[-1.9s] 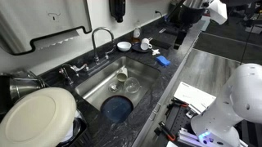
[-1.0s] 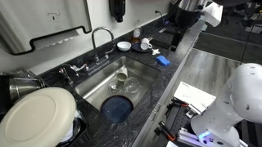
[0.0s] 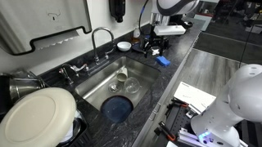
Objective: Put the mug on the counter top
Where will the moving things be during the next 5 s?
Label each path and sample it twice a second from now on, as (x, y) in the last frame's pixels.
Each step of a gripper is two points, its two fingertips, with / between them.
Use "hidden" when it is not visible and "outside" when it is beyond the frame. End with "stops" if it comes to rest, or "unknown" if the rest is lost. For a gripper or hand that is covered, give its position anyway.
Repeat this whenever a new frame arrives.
gripper: (159, 55)/(146, 57) (158, 56)/(145, 57) (147, 60)/(134, 59) (137, 62)/(125, 60) (132, 64)/(121, 62) (132, 64)/(121, 62) (129, 66)/(119, 65) (129, 68)/(119, 67) (128, 69)/(119, 68) (125, 70)/(121, 69) (124, 69)/(122, 69)

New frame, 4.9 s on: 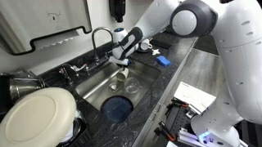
cream mug: (122, 75) (126, 75) (132, 74) (131, 71) (131, 66) (132, 59) (133, 56) (138, 54) (142, 53) stops
gripper: (124, 69)/(122, 69) (129, 70)/(127, 70) (136, 70)/(134, 69) (137, 68)/(135, 67) (136, 64)/(135, 63) (137, 56)/(136, 55) (139, 53)/(137, 52) (144, 55)/(143, 54) (148, 56)/(148, 55) (149, 58)/(147, 55) (153, 61)/(149, 56)

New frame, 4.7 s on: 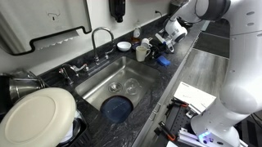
cream mug: (142, 53) (142, 53) (142, 53) (142, 53) (142, 53) (142, 53) (142, 53) (142, 53) (144, 53) (147, 53) (149, 52)
gripper: (150, 60)/(147, 55) (155, 59)/(150, 55) (157, 52)/(152, 48) (157, 46)/(151, 42) (152, 43)/(144, 37) (142, 49)/(133, 43) (138, 60)/(130, 55) (139, 61)/(132, 56) (142, 58)/(136, 54) (144, 58)/(138, 53) (147, 57)/(141, 52)

